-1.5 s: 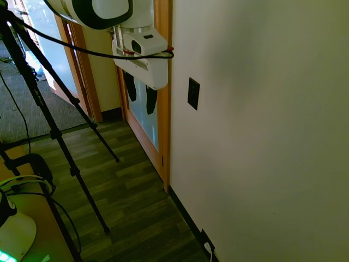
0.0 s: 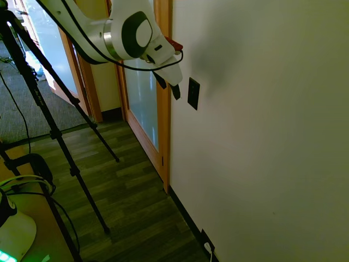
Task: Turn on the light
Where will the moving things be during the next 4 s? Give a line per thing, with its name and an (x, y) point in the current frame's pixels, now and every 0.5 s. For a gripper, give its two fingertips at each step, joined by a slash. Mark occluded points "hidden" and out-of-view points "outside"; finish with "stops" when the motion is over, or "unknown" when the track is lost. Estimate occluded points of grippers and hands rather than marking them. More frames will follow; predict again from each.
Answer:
robot gripper: (164, 88)/(177, 99) (171, 91)/(183, 101) (179, 94)/(190, 104) (184, 97)/(194, 106) (183, 100)/(190, 106) (189, 100)/(193, 104) (189, 96)/(191, 97) (183, 85)/(186, 87) (178, 77)/(180, 78)

